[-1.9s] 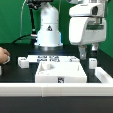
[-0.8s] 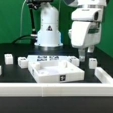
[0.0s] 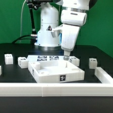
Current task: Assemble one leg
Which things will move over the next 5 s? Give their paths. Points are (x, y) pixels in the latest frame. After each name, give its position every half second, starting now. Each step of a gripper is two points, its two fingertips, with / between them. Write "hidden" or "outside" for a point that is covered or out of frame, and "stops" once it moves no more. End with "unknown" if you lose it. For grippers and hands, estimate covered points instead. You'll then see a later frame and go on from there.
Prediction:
white square tabletop: (56, 71) (56, 71) (56, 71) (56, 71) (56, 71) (56, 72) (58, 72) (66, 74) (75, 75) (80, 76) (80, 76)
gripper: (66, 59)/(67, 55) (60, 59)/(55, 54) (58, 60)/(53, 55) (50, 66)/(45, 60) (48, 66)/(45, 62) (47, 64)/(46, 64) (47, 64)/(47, 64) (60, 68)/(60, 67) (69, 69)/(69, 69) (72, 69)/(72, 68) (73, 71)/(71, 66)

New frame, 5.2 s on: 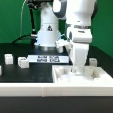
gripper: (74, 72)/(71, 66) (77, 61)/(75, 56) (77, 57)/(79, 53) (80, 56)/(90, 54) (82, 57)/(97, 56) (87, 57)/(104, 58) (86, 57)/(102, 57) (84, 55)/(100, 56) (85, 57)/(101, 58) (84, 61)/(99, 62) (85, 63)/(100, 64)

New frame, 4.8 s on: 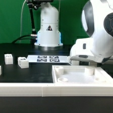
white table leg with tags: (93, 63) (93, 63) (93, 63) (93, 53) (95, 55) (95, 50) (93, 51) (94, 53) (94, 54) (96, 58) (100, 63)
gripper: (84, 63)/(99, 64) (88, 63)/(97, 64) (89, 63)/(96, 64) (90, 52)/(97, 53) (91, 56)/(98, 56) (92, 49)/(99, 49) (89, 49)/(97, 48) (90, 50)/(98, 49) (90, 51)/(98, 50) (91, 54)/(100, 53) (95, 59)/(104, 58)

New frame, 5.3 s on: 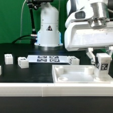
gripper: (97, 62)/(106, 62) (97, 65)/(106, 64) (93, 66)/(110, 64) (91, 65)/(111, 64) (93, 62)/outside (90, 65)/(110, 62) (93, 64)/(109, 61) (95, 63)/(104, 62) (96, 63)/(106, 63) (101, 62)/(110, 64) (95, 62)/outside

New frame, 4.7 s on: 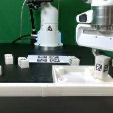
gripper: (100, 62)/(111, 65) (93, 62)/outside (92, 63)/(112, 62) (94, 63)/(111, 61) (98, 62)/(106, 61) (97, 62)/(107, 63) (97, 62)/(107, 64) (95, 62)/(108, 64) (90, 62)/outside (93, 64)/(111, 62) (98, 64)/(106, 63)

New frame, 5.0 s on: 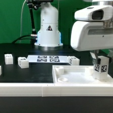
gripper: (98, 64)/(106, 63) (97, 64)/(107, 63) (96, 63)/(106, 65) (96, 63)/(105, 65) (92, 63)/outside (93, 65)/outside (95, 66)/(110, 64) (98, 65)/(107, 64) (96, 65)/(106, 66) (96, 64)/(104, 66) (92, 63)/outside

